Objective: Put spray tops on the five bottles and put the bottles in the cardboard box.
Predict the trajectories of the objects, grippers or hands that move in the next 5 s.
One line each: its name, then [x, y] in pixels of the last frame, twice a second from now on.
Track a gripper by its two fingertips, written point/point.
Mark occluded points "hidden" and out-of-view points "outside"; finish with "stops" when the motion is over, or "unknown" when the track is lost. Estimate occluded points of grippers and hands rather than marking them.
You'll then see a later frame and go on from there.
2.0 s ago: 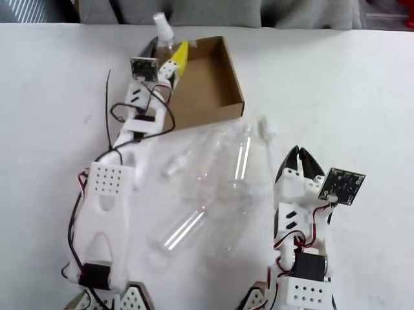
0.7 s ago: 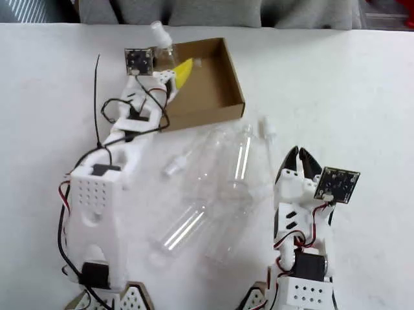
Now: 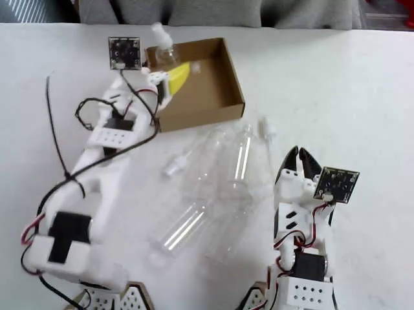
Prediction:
left gripper: [146, 61]/[190, 63] [133, 101]/[182, 106] [119, 141]/[162, 146] [103, 181]/[135, 185] [100, 181]/[129, 185] [92, 175]/[112, 176] [86, 173]/[101, 172] [84, 172]/[98, 170] stops
right gripper: [297, 147]/[302, 147] [297, 147]/[302, 147] [298, 147]/[304, 147] [301, 147]/[306, 148] [282, 134]/[287, 134] [281, 120]/[287, 121] [270, 116]/[279, 116] [247, 107]/[259, 105] [236, 103]/[250, 100] [233, 101]/[245, 98] [234, 102]/[242, 101]

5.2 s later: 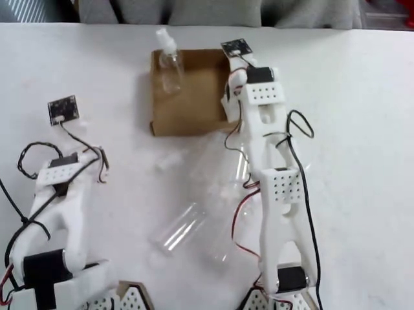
brown cardboard box: [197, 92] [199, 101] [202, 105] [204, 108] [206, 114] stops
clear bottle with spray top: [170, 65] [172, 72] [175, 76] [179, 79] [184, 84] stops
clear plastic bottle: [206, 167] [206, 170] [206, 173] [206, 175] [204, 180] stops
clear plastic bottle: [241, 161] [244, 165] [246, 168] [248, 169] [250, 173] stops
white spray top: [175, 158] [173, 160] [173, 161] [173, 163] [172, 165] stops
left gripper: [84, 172]/[98, 170] [84, 172]/[98, 170] [84, 172]/[98, 170] [84, 172]/[98, 170] [84, 172]/[98, 170] [84, 172]/[98, 170] [84, 172]/[98, 170] [88, 172]/[102, 171] [131, 189]/[147, 194] [175, 205]/[193, 218] [177, 204]/[210, 232]
right gripper: [234, 103]/[241, 102] [236, 110]/[243, 109] [240, 116]/[247, 115] [241, 120]/[248, 119] [243, 128]/[250, 127] [241, 127]/[253, 125] [248, 119]/[264, 117] [291, 146]/[304, 147] outside outside outside

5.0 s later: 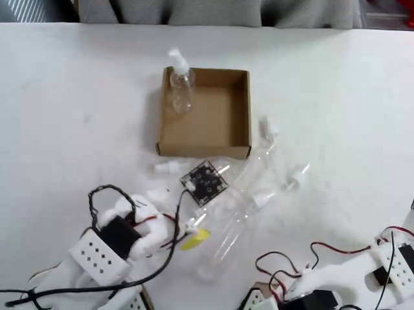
clear plastic bottle: [182, 228] [182, 228] [183, 229] [185, 230] [186, 231] [144, 215] [101, 200] [99, 201] stops
left gripper: [177, 204]/[210, 232] [182, 204]/[212, 230] [187, 206]/[214, 231] [188, 209]/[215, 235] [189, 213]/[213, 240] [141, 196]/[171, 211] [94, 179]/[129, 182] [92, 180]/[126, 182] stops
right gripper: outside outside [390, 265]/[397, 273] [388, 261]/[394, 269] [384, 254]/[391, 263] [357, 215]/[367, 222] [330, 176]/[343, 180] [295, 151]/[310, 150] [265, 131]/[282, 126] [261, 131]/[277, 126] [262, 129]/[275, 125]

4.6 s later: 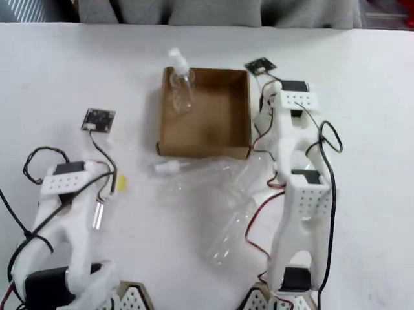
clear plastic bottle: [97, 201] [97, 201] [96, 192] [121, 152] [166, 153] [184, 171] stops
white spray top: hidden hidden hidden [342, 84] [346, 62] [264, 91] [222, 84] [220, 79] [219, 75] [214, 77] [210, 91]
left gripper: [91, 181]/[124, 181] [91, 181]/[124, 181] [90, 170]/[122, 171] [117, 123]/[153, 125] [162, 126]/[200, 139] [185, 145]/[216, 162] [188, 148]/[218, 166] stops
right gripper: [261, 130]/[277, 126] [262, 129]/[275, 125] [307, 92]/[321, 92] [334, 77]/[357, 78] [327, 52]/[361, 58] [240, 89]/[280, 85] [203, 79]/[236, 71] [202, 73]/[234, 66] [202, 68]/[231, 62] [197, 71]/[226, 63] [195, 85]/[222, 77]

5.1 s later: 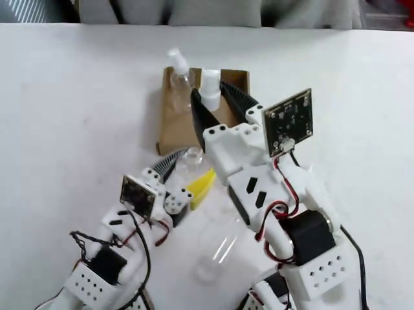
clear plastic bottle: [185, 174] [185, 174] [185, 175] [185, 175] [185, 175] [185, 175] [185, 174] [185, 174] [182, 172] [168, 162] [151, 134]
white spray top: [209, 94] [197, 120] [196, 141] [198, 146] [200, 143] [199, 143] [198, 143] [197, 145] [192, 146] [174, 136] [144, 118]
left gripper: [188, 148]/[216, 167] [186, 150]/[216, 168] [185, 150]/[217, 167] [186, 149]/[218, 166] [186, 149]/[218, 165] [186, 149]/[217, 166] [186, 149]/[217, 167] [186, 149]/[216, 168] [182, 146]/[213, 165] [163, 134]/[201, 145] [130, 113]/[181, 116]
right gripper: [195, 88]/[221, 81] [183, 117]/[207, 107] [183, 138]/[206, 129] [185, 143]/[213, 131] [188, 141]/[228, 122] [201, 129]/[223, 118] [210, 117]/[218, 113] [207, 107]/[214, 106] [219, 121]/[225, 120] [279, 146]/[285, 146] [278, 168]/[285, 169]

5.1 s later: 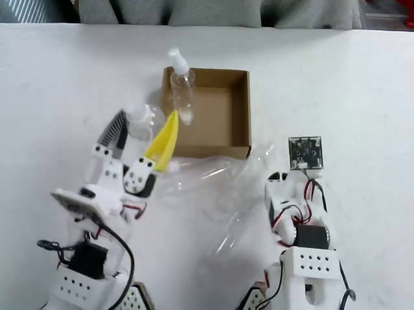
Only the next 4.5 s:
clear plastic bottle: [148, 128] [168, 103] [172, 107] [176, 110] [179, 114] [179, 115] [177, 112] [177, 111] [178, 113] [179, 116]
white spray top: [138, 115] [169, 68] [173, 74] [178, 80] [182, 85] [182, 86] [180, 82] [179, 82] [179, 86] [179, 89]
left gripper: [123, 109]/[177, 110] [158, 71]/[197, 77] [163, 76]/[199, 82] [168, 81]/[201, 86] [172, 86]/[202, 90] [171, 89]/[201, 93] [169, 87]/[199, 90] [168, 86]/[199, 89] [168, 88]/[207, 96] [169, 90]/[214, 103]
right gripper: [278, 172]/[285, 173] [288, 181]/[296, 182] stops

